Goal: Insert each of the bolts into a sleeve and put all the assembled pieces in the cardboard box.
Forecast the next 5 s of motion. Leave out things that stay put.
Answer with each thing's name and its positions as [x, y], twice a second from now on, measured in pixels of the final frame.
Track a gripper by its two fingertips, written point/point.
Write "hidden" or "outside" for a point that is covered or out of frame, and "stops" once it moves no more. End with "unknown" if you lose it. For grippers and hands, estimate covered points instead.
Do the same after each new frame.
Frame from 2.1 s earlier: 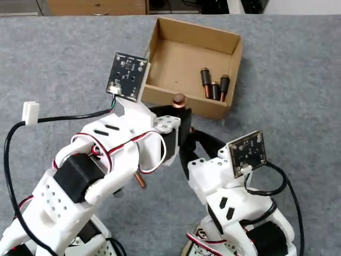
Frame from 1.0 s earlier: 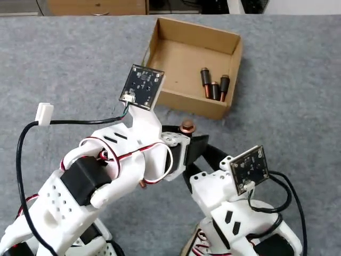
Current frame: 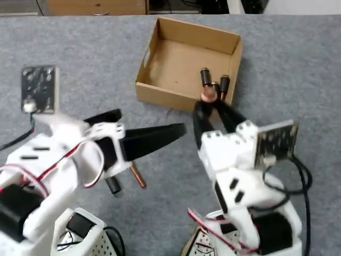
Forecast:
copper bolt: [212, 107] hidden hidden [200, 78] [199, 76] stops
black sleeve: [210, 106] hidden hidden hidden hidden [200, 72] stops
left gripper: [119, 113]/[184, 129] [87, 138]/[98, 139] [81, 141]/[89, 142] [74, 144]/[80, 145] [72, 146]/[77, 147] [75, 146]/[79, 147] [65, 151]/[69, 152] [44, 161]/[49, 161] [27, 171]/[32, 171] [13, 182]/[19, 181] [7, 189]/[13, 188]
right gripper: [201, 106]/[216, 103] [206, 4]/[218, 1] [202, 34]/[214, 32] [198, 64]/[209, 62] [199, 67]/[216, 66] [213, 32]/[236, 29] [189, 50]/[213, 43] [134, 113]/[158, 103] [108, 150]/[129, 138] [103, 167]/[120, 156] [102, 181]/[117, 171]

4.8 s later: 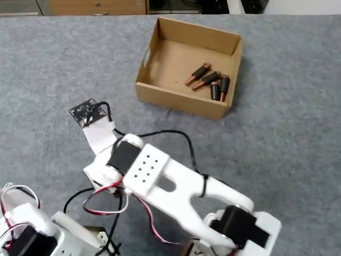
black sleeve: [113, 183] hidden hidden hidden hidden hidden hidden [210, 76] [222, 77] [243, 78] [264, 79]
left gripper: [7, 189]/[13, 188] outside outside outside outside outside outside [1, 169]/[6, 170] [25, 170]/[33, 169] [65, 171]/[76, 168] [104, 172]/[120, 166]
right gripper: [101, 177]/[117, 167] [103, 187]/[116, 176] [105, 189]/[117, 179] [106, 188]/[117, 180] [107, 187]/[117, 181] [127, 164]/[137, 160] [158, 128]/[170, 125] [190, 91]/[203, 90] [215, 77]/[228, 78] [236, 77]/[249, 80] [257, 78]/[270, 82]

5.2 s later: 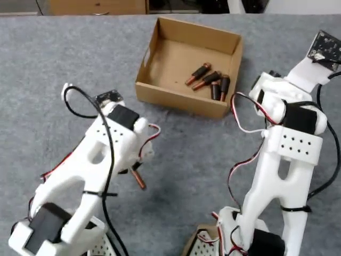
copper bolt: [134, 171] [133, 170] [132, 171] [130, 173] [130, 157] [116, 120] [111, 91] [125, 82] [148, 92] [171, 101] [180, 104]
black sleeve: [273, 79] [270, 83] [270, 83] [270, 84] [270, 84] [244, 90] [217, 99] [197, 111] [191, 123] [191, 129] [187, 131]
left gripper: [120, 172]/[137, 166] [119, 164]/[133, 158] [120, 169]/[132, 164] [122, 171]/[131, 166] [122, 154]/[131, 150] [110, 114]/[120, 111] [106, 83]/[115, 81] [118, 75]/[128, 74] [141, 83]/[151, 82] [163, 92]/[173, 92] [172, 95]/[182, 95]
right gripper: [265, 78]/[278, 83] [262, 82]/[275, 87] [262, 82]/[275, 86] [262, 83]/[275, 87] [262, 83]/[275, 87] [237, 90]/[250, 92] [210, 100]/[223, 100] [191, 115]/[203, 112] [186, 128]/[197, 125] [186, 132]/[197, 129] [182, 134]/[193, 131]

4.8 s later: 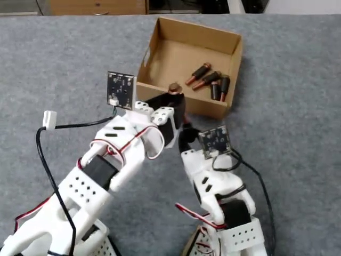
copper bolt: [181, 105] [179, 104] [176, 108] [180, 116] [186, 127] [197, 126] [217, 105] [233, 64] [207, 35] hidden hidden
black sleeve: [189, 132] [184, 131] [184, 129] [186, 134] [188, 135] [196, 126] [217, 105] [232, 65] [208, 33] hidden hidden
left gripper: [172, 95]/[182, 95] [171, 95]/[181, 95] [168, 99]/[178, 98] [171, 108]/[186, 109] [172, 116]/[193, 120] [162, 120]/[178, 123] [144, 116]/[150, 117] [101, 133]/[107, 134] [91, 144]/[96, 145] [92, 152]/[97, 153] [93, 155]/[98, 156]
right gripper: [183, 134]/[194, 132] [180, 133]/[190, 130] [179, 133]/[190, 129] [181, 136]/[192, 132] [182, 137]/[194, 133] [191, 127]/[203, 122] [210, 106]/[225, 103] [223, 65]/[239, 63] [200, 38]/[214, 37] [191, 76]/[202, 75] [193, 57]/[208, 55]

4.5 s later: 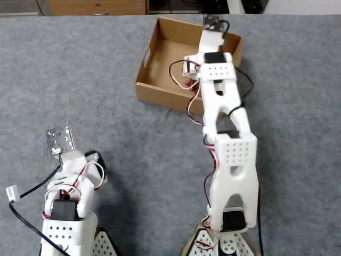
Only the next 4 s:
left gripper: [92, 152]/[97, 153] [93, 155]/[98, 156] [94, 158]/[99, 158] [94, 161]/[99, 161] [92, 156]/[97, 156] [90, 148]/[95, 149] [92, 148]/[97, 149] [95, 154]/[100, 155] [97, 160]/[102, 160]
right gripper: [191, 76]/[202, 75] [193, 57]/[208, 55] [194, 38]/[214, 35] [196, 19]/[220, 15] [208, 60]/[238, 60] [200, 123]/[225, 122] [192, 141]/[211, 140] [194, 145]/[207, 145] [195, 149]/[203, 149]

